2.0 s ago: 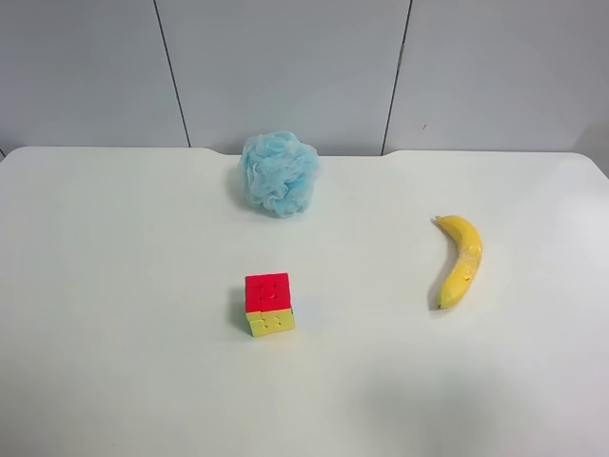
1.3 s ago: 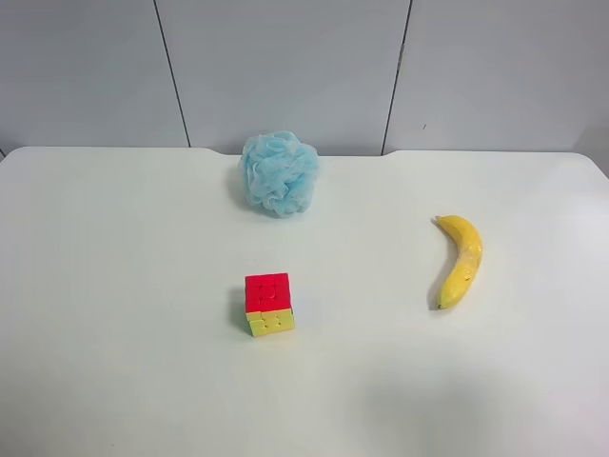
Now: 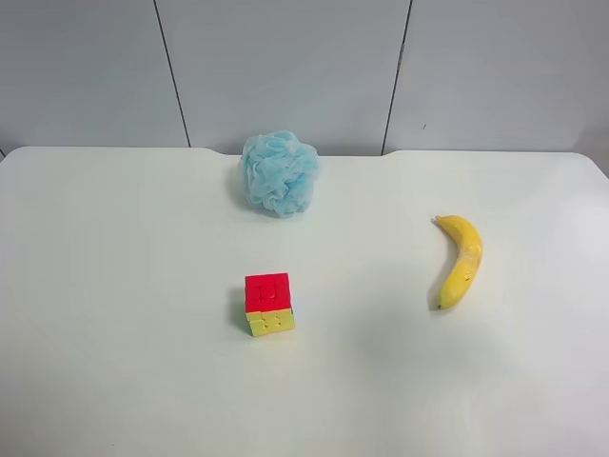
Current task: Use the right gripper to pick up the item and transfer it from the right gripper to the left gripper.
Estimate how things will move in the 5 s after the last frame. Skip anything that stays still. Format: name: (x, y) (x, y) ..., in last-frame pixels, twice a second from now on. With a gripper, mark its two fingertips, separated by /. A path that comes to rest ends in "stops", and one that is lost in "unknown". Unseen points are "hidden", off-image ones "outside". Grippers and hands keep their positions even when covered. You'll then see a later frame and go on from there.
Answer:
yellow banana: (464, 259) (464, 259) (464, 259) (464, 259) (464, 259) (458, 255) (450, 237) (460, 205) (457, 179) (385, 182) (293, 185)
right gripper: outside (520, 233)/(607, 245) (464, 256)/(548, 268) (428, 278)/(508, 289) (420, 293)/(497, 304) (427, 299)/(484, 307) (450, 291)/(475, 294) (467, 264)/(494, 263) (473, 243)/(501, 238) (423, 254)/(447, 240) (356, 263)/(378, 244)

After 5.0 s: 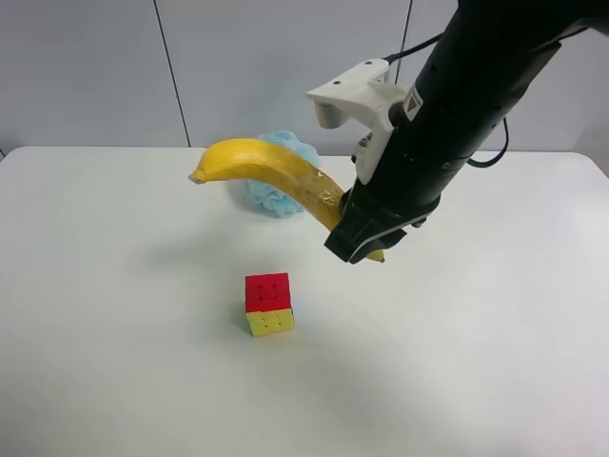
yellow banana: (285, 185) (262, 180) (254, 179) (250, 185) (247, 192) (244, 198) (247, 197) (249, 197) (255, 199) stops
left gripper: outside outside (12, 303)/(0, 248) (74, 283)/(55, 222) (154, 257)/(128, 187) (219, 231)/(189, 161) (217, 205)/(199, 166) (217, 195)/(204, 169) stops
right gripper: (350, 264)/(372, 245) (335, 261)/(357, 241) (330, 261)/(352, 241) (325, 267)/(346, 246) (317, 274)/(338, 252) (311, 280)/(332, 257) (313, 278)/(334, 256) (308, 279)/(336, 251) (278, 287)/(341, 228) (321, 265)/(389, 215) (440, 290)/(503, 242)

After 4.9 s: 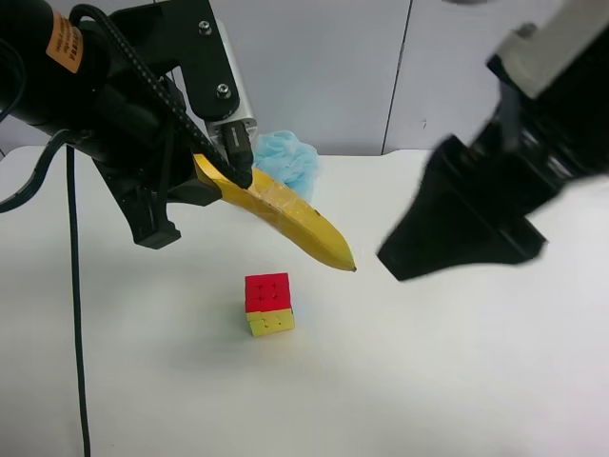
yellow banana: (257, 198) (258, 198) (258, 198) (258, 198) (259, 198) (257, 196) (238, 184) (211, 205) (184, 227) (161, 245) (159, 250)
left gripper: (221, 194)/(207, 169) (221, 194)/(207, 169) (221, 194)/(207, 169) (221, 194)/(207, 169) (221, 195)/(208, 169) (220, 193)/(207, 167) (202, 185)/(190, 159) (179, 211)/(174, 187) (156, 237)/(157, 215) (137, 254)/(142, 232) (137, 237)/(134, 208)
right gripper: (394, 279)/(471, 228) (584, 327)/(604, 283) outside (593, 416)/(607, 378) (587, 371)/(607, 333) outside outside outside outside outside outside

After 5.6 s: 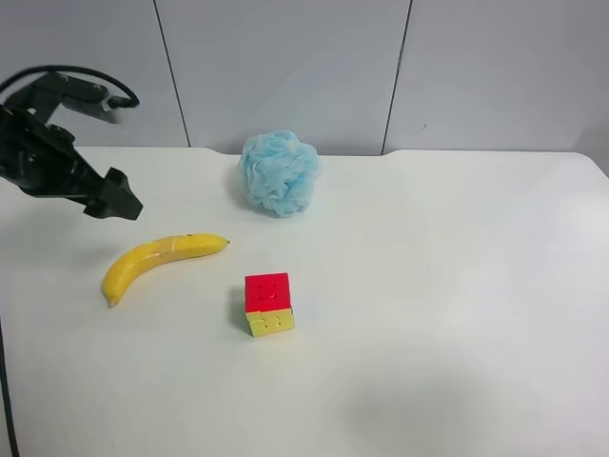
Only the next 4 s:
left gripper: (137, 215)/(124, 178) (25, 190)/(26, 163) outside outside outside outside outside outside outside

